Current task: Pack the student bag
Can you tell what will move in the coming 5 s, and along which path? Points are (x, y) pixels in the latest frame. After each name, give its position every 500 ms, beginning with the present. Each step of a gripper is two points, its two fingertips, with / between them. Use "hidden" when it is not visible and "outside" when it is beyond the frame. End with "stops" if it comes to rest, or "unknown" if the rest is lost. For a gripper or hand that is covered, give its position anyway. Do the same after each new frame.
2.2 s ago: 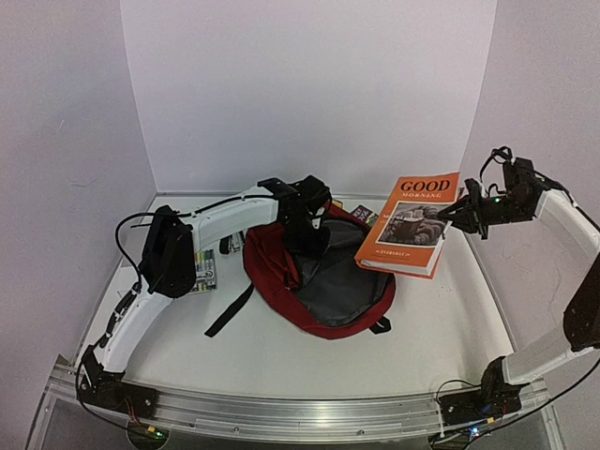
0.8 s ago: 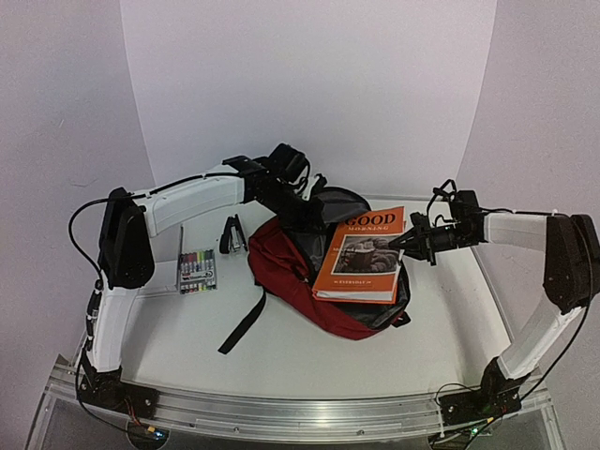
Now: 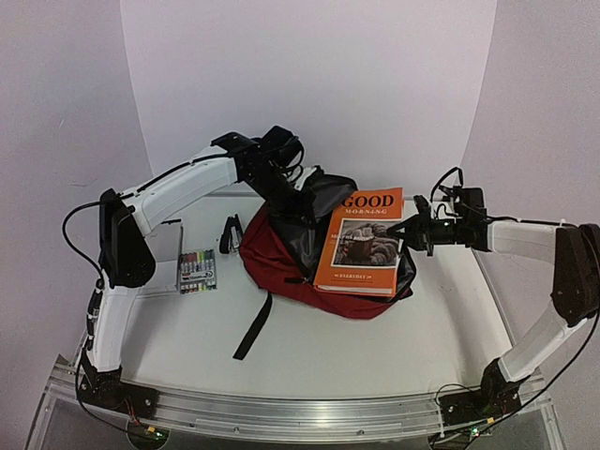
red backpack: (319, 249) (318, 253) (317, 257) (318, 260) (317, 258) (317, 262) (320, 271) (327, 272) (331, 274) stops
orange Good Morning book: (362, 243) (364, 249) (367, 254) (368, 262) (368, 266) (368, 267) (362, 271) (356, 261) (332, 257) hidden hidden
robot's left gripper: (314, 228)/(315, 228) (314, 260)/(315, 261) (303, 238)/(320, 241) (303, 261)/(323, 271) (307, 261)/(327, 277) (314, 267)/(315, 268) (315, 254)/(316, 255) (321, 254)/(322, 255) (330, 259)/(331, 259) (334, 262)/(335, 262) (329, 263)/(330, 263)
robot's right gripper: (390, 232)/(391, 233) (387, 234)/(388, 235) (389, 247)/(390, 248) (393, 256)/(394, 257) (392, 259)/(393, 260) (392, 260)/(393, 261) (386, 263)/(387, 264) (380, 250)/(380, 251) (353, 254)/(353, 256) (330, 254)/(330, 255) (321, 249)/(322, 268)

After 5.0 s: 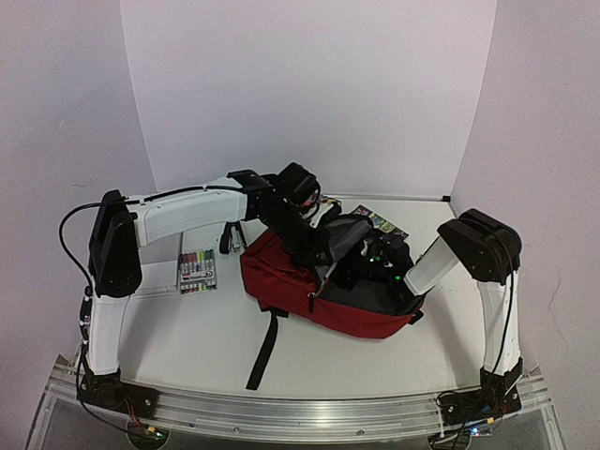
red backpack: (328, 278) (328, 278) (324, 278) (319, 281) (313, 288) (309, 292) stops
orange Good Morning book: hidden hidden (298, 257) (295, 259) (289, 266) (286, 270) stops
purple Treehouse book: (371, 232) (371, 232) (371, 232) (371, 232) (371, 232) (371, 232) (374, 232) (381, 235) (388, 238) stops
robot's left gripper: (329, 263)/(330, 264) (327, 259)/(328, 259) (327, 261)/(328, 261) (320, 272)/(321, 272) (304, 291)/(305, 291) (298, 297)/(299, 297) stops
robot's right gripper: (321, 249)/(322, 266) (328, 248)/(337, 275) (332, 269)/(336, 277) (321, 262)/(327, 271) (345, 249)/(360, 264) (377, 202)/(397, 211) (381, 230)/(403, 229) (389, 233)/(397, 232) (407, 252)/(415, 252) (402, 240)/(410, 244) (404, 241)/(405, 241)

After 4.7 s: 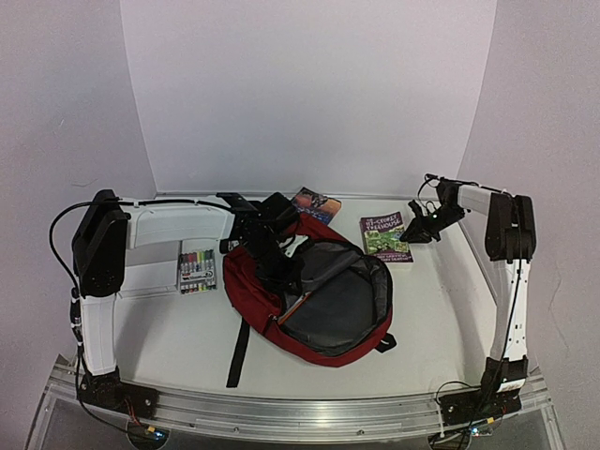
red backpack: (308, 292) (309, 294) (310, 295) (307, 296) (304, 298) (308, 297) (314, 294) (324, 283) (327, 280) stops
orange Good Morning book: (285, 270) (285, 271) (285, 271) (283, 271) (281, 272) (285, 269) (292, 264) (302, 258) (305, 257) (306, 257) hidden
purple Treehouse book: (386, 237) (393, 242) (403, 253) (396, 259) (387, 263) (399, 252) (417, 235) (408, 225) (387, 247) (361, 280) (353, 283)
robot's left gripper: (298, 293)/(300, 294) (298, 294)/(300, 294) (298, 295)/(300, 295) (299, 296)/(300, 296) (297, 297)/(298, 298) (295, 299)/(296, 300) (307, 284)/(309, 284) (326, 264)/(327, 264) stops
robot's right gripper: (402, 241)/(404, 242) (412, 244)/(412, 244) (423, 248)/(424, 248) (406, 256)/(411, 260) (403, 256)/(404, 258) (393, 265)/(394, 266) (426, 235)/(427, 237) (434, 216)/(435, 218) (390, 248)/(391, 251) (374, 278)/(376, 280) (362, 279)/(370, 288)

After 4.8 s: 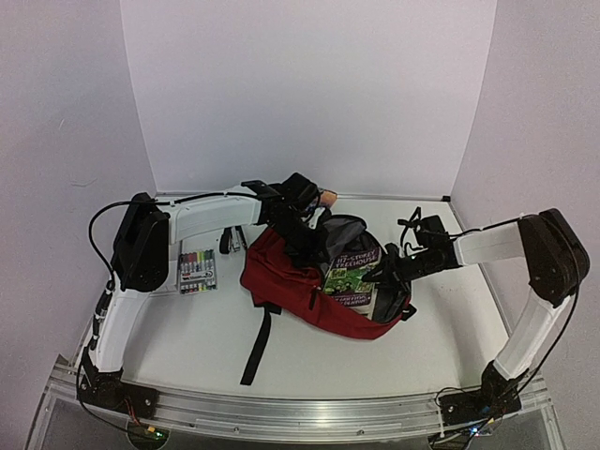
robot's left gripper: (326, 261)/(327, 261) (324, 262)/(325, 262) (324, 262)/(325, 262) (324, 261)/(325, 261) (322, 260)/(327, 260) (243, 222)/(277, 215) (159, 242)/(193, 240) (156, 245)/(176, 249) (160, 241)/(179, 246) (166, 244)/(184, 249) (167, 245)/(167, 245)
robot's right gripper: (364, 280)/(366, 284) (376, 248)/(387, 255) (389, 272)/(403, 275) (399, 270)/(399, 270) (414, 243)/(414, 243) (398, 225)/(423, 226) (396, 212)/(421, 215) stops

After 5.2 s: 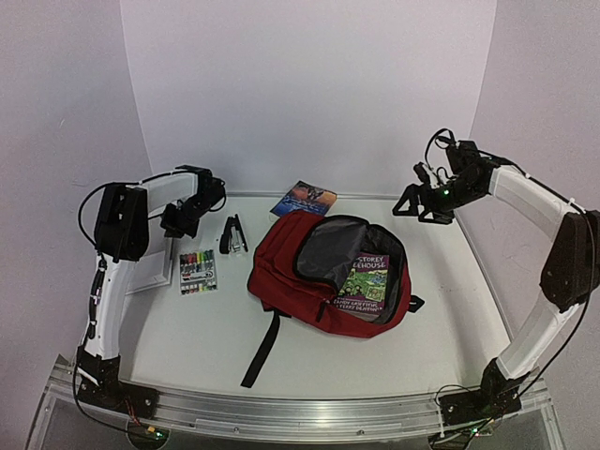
grey and white book: (146, 253) (210, 226) (286, 196) (318, 196) (334, 208) (339, 229) (341, 242) (341, 247) (343, 253) (341, 249) (342, 211)
robot's left gripper: (166, 236)/(166, 236) (207, 196)/(207, 196) (291, 188)/(291, 188) (327, 140)/(327, 140) (325, 175)/(325, 175) (327, 202)/(327, 202) (329, 206)/(329, 206) (310, 202)/(323, 211) (306, 223)/(317, 233) (319, 239)/(324, 247) (304, 190)/(308, 190)
robot's right gripper: (394, 212)/(419, 219) (388, 210)/(409, 219) (384, 208)/(403, 218) (388, 196)/(402, 195) (418, 177)/(426, 151) (411, 216)/(403, 186) (392, 219)/(385, 207) (389, 222)/(387, 220) (387, 230)/(386, 228) (389, 230)/(384, 221) (412, 163)/(412, 165)

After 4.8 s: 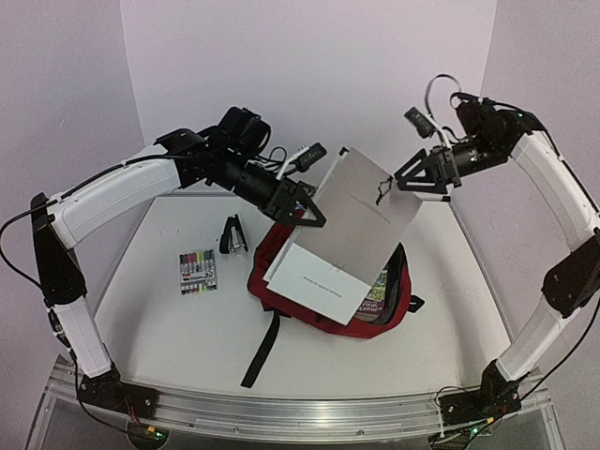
red backpack: (328, 273) (328, 273) (328, 273) (328, 273) (328, 273) (328, 274) (328, 276) (327, 276) (324, 277) (319, 279) (314, 279)
purple Treehouse book: (360, 284) (360, 284) (360, 284) (360, 284) (360, 284) (360, 284) (360, 284) (359, 283) (355, 283) (347, 285) (340, 286)
grey and white book: (343, 237) (340, 163) (348, 163) (351, 171) (391, 189) (414, 223) (417, 250) (406, 261) (387, 271) (371, 280) (364, 283)
robot's left gripper: (318, 219)/(323, 221) (310, 156)/(313, 152) (319, 155)/(320, 150) (321, 158)/(322, 150) (287, 178)/(307, 168) (329, 248)/(355, 260) (328, 265)/(347, 279) (329, 263)/(329, 263) (329, 244)/(329, 244) (324, 241)/(324, 241) (323, 239)/(323, 239)
robot's right gripper: (399, 185)/(396, 177) (402, 171)/(401, 183) (393, 167)/(390, 174) (392, 170)/(390, 174) (421, 189)/(421, 193) (447, 224)/(449, 228) (448, 246)/(451, 250) (430, 258)/(433, 262) (417, 265)/(419, 269) (401, 276)/(402, 280) (395, 279)/(397, 284)

